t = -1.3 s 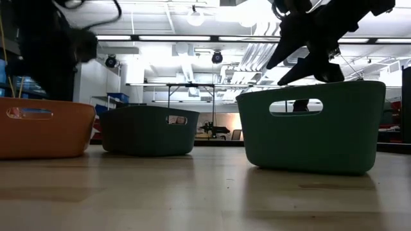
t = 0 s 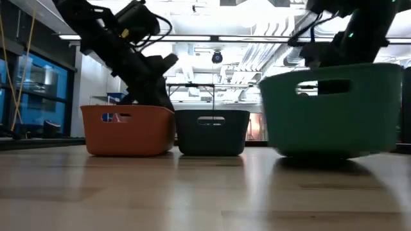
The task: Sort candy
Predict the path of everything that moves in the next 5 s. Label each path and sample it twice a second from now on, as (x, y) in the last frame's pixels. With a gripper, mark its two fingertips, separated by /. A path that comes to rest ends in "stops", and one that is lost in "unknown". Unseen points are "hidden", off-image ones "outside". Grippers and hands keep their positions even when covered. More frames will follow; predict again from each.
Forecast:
green plastic basket: (331, 111) (345, 132) stops
robot's left gripper: (175, 114)/(175, 114) (169, 52)/(169, 52) (143, 7)/(143, 7) (128, 31)/(128, 31) (130, 37)/(130, 37) (128, 38)/(128, 38) (112, 78)/(112, 77) (109, 60)/(109, 60) (106, 57)/(106, 56) stops
robot's right gripper: (319, 117)/(332, 122) (292, 113)/(304, 115) (268, 43)/(276, 51) (324, 44)/(325, 44) (294, 44)/(294, 44) (298, 68)/(298, 68) (310, 107)/(310, 107) (319, 75)/(319, 75) (322, 52)/(322, 52) (322, 59)/(322, 59) (322, 59)/(322, 59)

